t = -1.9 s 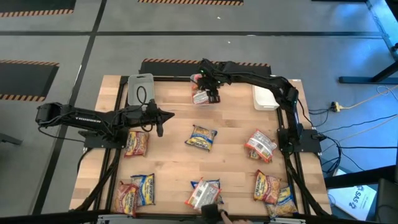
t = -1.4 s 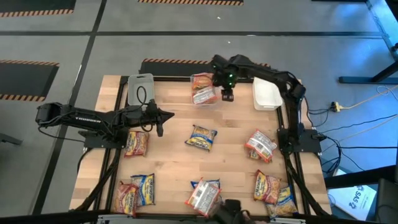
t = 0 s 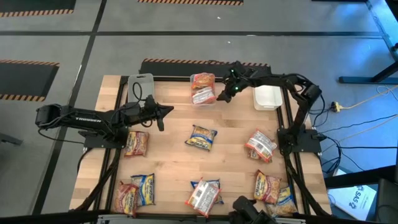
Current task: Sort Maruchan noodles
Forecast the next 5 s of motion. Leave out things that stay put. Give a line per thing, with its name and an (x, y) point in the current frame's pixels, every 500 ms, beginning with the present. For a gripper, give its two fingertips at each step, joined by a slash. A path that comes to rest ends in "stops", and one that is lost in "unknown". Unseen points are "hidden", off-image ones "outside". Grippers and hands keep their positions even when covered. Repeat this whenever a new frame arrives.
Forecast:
robot's right gripper: (216, 100)/(218, 97) (212, 101)/(214, 98) (210, 99)/(213, 95) (211, 97)/(211, 97) (209, 93)/(209, 93) (208, 98)/(208, 92) (207, 104)/(206, 98) (210, 103)/(209, 97) (210, 101)/(210, 101) (209, 102)/(209, 102) (211, 94)/(211, 93)

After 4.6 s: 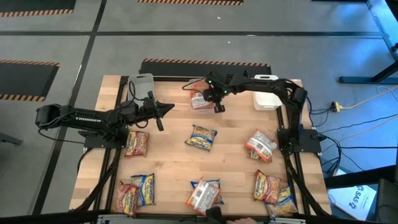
clear plastic bin: (202, 96) (202, 96) (202, 96) (202, 97) (201, 102) (201, 108) (201, 114) stops
orange Maruchan noodle packet: (202, 87) (202, 87) (202, 87) (202, 88) (200, 95) (199, 100) (198, 105) stops
orange and white Maruchan noodle packet: (202, 101) (202, 101) (202, 101) (202, 102) (202, 107) (203, 114) (203, 121) (203, 121) (203, 121) stops
blue and yellow snack bag: (201, 138) (201, 138) (201, 138) (201, 138) (201, 138) (202, 141) (203, 147) stops
robot's left gripper: (175, 105)/(175, 105) (174, 101)/(174, 102) (187, 95)/(190, 100) (178, 97)/(181, 101) (190, 108)/(192, 112) (191, 122)/(193, 126) (189, 115)/(190, 120) (191, 97)/(194, 102) stops
robot's right gripper: (209, 99)/(209, 99) (212, 95)/(212, 94) (217, 98)/(217, 93) (218, 98)/(219, 93) (214, 111)/(214, 106) (214, 122)/(213, 116) (213, 115)/(212, 109) (206, 126)/(205, 120) (206, 120)/(205, 111) (205, 122)/(204, 115) (204, 124)/(203, 120)

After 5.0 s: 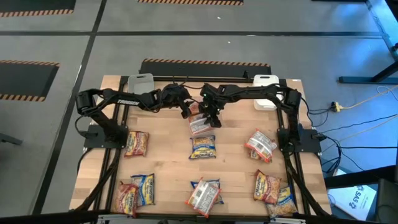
robot's left gripper: (192, 97)/(194, 102) (192, 97)/(194, 102) (192, 97)/(194, 102) (193, 98)/(195, 102) (195, 98)/(197, 103) (204, 112)/(206, 120) (202, 117)/(204, 123) (198, 116)/(200, 122) (199, 120)/(199, 123) (198, 118)/(198, 118) (200, 112)/(200, 112)
robot's right gripper: (204, 124)/(203, 120) (203, 123)/(203, 122) (203, 120)/(203, 120) (203, 113)/(203, 113) (217, 115)/(217, 112) (224, 120)/(223, 114) (229, 116)/(229, 111) stops

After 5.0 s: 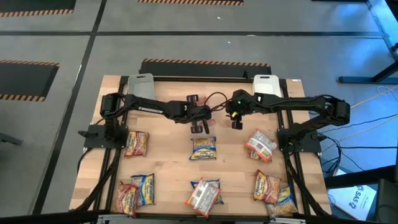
orange and white Maruchan noodle packet: (201, 118) (199, 117) (194, 116) (192, 122) (193, 122) (193, 122) (192, 122) (193, 120) (202, 115) (203, 113) (199, 114)
robot's left gripper: (200, 112)/(200, 112) (198, 110)/(198, 110) (188, 114)/(188, 114) (188, 120)/(188, 120) (188, 119)/(188, 119) (188, 118)/(188, 118) (188, 118)/(188, 118) (188, 114)/(188, 115) (175, 86)/(177, 88) (182, 82)/(183, 84) (193, 86)/(194, 88)
robot's right gripper: (226, 116)/(226, 111) (226, 116)/(226, 111) (221, 116)/(222, 111) (210, 112)/(210, 107) (204, 116)/(203, 108) (201, 123)/(199, 111) (195, 126)/(192, 118) (194, 124)/(193, 121) (208, 122)/(207, 117) (204, 116)/(203, 112) (199, 117)/(198, 113)

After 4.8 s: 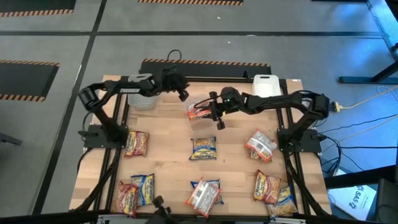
robot's left gripper: (188, 84)/(190, 85) (195, 91)/(196, 93) (196, 97)/(196, 99) (191, 84)/(193, 86) (189, 92)/(190, 94) (193, 100)/(193, 101) (194, 102)/(195, 104) (194, 101)/(194, 103) (193, 94)/(193, 97) (185, 107)/(186, 109) (190, 124)/(191, 126)
robot's right gripper: (202, 117)/(201, 112) (198, 118)/(197, 114) (196, 111)/(196, 107) (196, 111)/(196, 107) (196, 111)/(196, 107) (196, 113)/(196, 109) (199, 113)/(198, 107) (198, 112)/(198, 103) (199, 108)/(199, 99) (221, 113)/(221, 105) (219, 116)/(221, 108)

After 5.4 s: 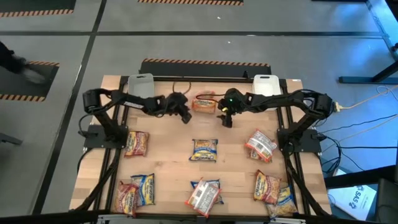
red and white Maruchan noodle packet: (261, 145) (261, 145) (261, 145) (261, 145) (261, 145) (261, 145) (261, 145) (261, 144) (260, 142) (256, 139) (256, 141)
robot's left gripper: (188, 107)/(190, 109) (186, 97)/(187, 99) (184, 97)/(185, 98) (194, 124)/(194, 127) (196, 139)/(196, 142) stops
robot's right gripper: (216, 117)/(218, 109) (214, 105)/(216, 97) (217, 99)/(220, 91) (222, 128)/(223, 118) (230, 157)/(231, 146) (253, 152)/(258, 144) (251, 151)/(255, 142) (253, 146)/(254, 141) (250, 143)/(250, 143) (250, 138)/(250, 138) (259, 146)/(265, 136)

